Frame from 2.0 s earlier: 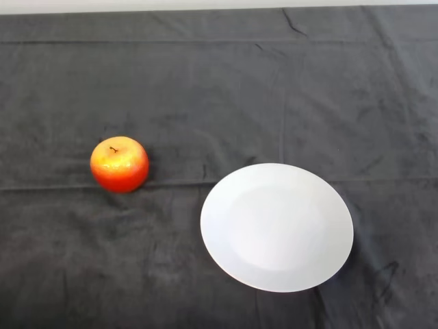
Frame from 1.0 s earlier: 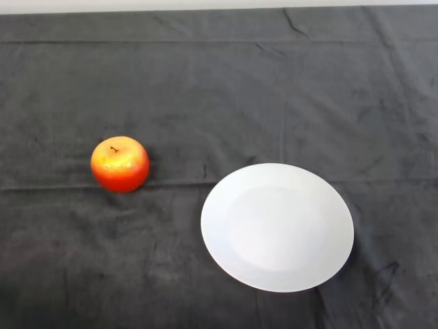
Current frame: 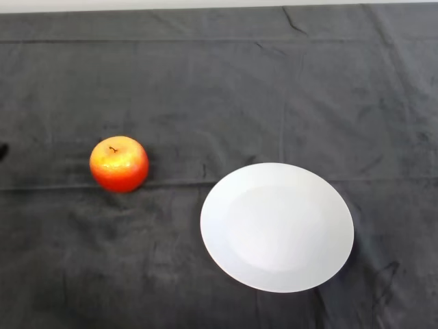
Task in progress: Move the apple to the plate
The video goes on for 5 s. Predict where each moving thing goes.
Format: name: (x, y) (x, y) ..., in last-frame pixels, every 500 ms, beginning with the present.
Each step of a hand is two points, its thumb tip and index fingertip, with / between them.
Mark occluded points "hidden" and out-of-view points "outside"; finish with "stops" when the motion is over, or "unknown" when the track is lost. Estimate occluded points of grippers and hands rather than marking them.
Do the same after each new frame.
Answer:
red and yellow apple: (119, 164) (119, 164) (119, 164) (119, 164) (119, 164) (137, 166) (170, 173) (180, 180) (183, 178) (184, 176) (183, 180)
black robot hand: (7, 147)/(0, 62) (73, 164)/(0, 69) (103, 175)/(0, 74) (137, 192)/(32, 81) (162, 211)/(82, 88) (168, 211)/(104, 97) (162, 204)/(115, 105) (164, 205)/(128, 113) (174, 210)/(129, 102) (198, 215)/(160, 103) (202, 215)/(205, 138)

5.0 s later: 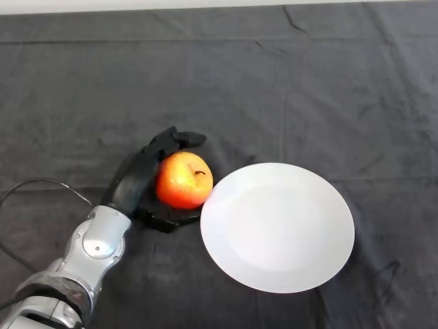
red and yellow apple: (183, 180) (183, 181) (167, 160) (177, 138) (228, 151) (254, 180) (264, 201) (277, 167) (274, 197) (273, 200) (275, 201)
black robot hand: (202, 215)/(205, 138) (202, 215)/(206, 147) (190, 193)/(185, 124) (197, 171)/(195, 97) (246, 182)/(252, 112) (268, 214)/(287, 145) (274, 236)/(300, 169) (276, 234)/(293, 119) (269, 232)/(281, 111) (218, 224)/(224, 83) (178, 203)/(160, 53)

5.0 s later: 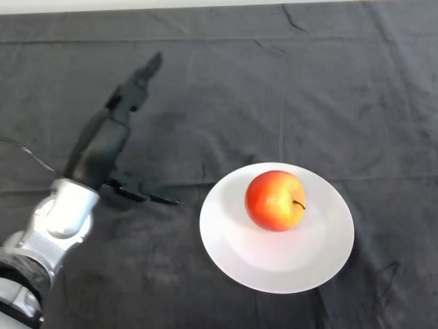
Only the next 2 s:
black robot hand: (178, 203)/(160, 53) (123, 189)/(64, 44) (77, 180)/(0, 45) outside outside

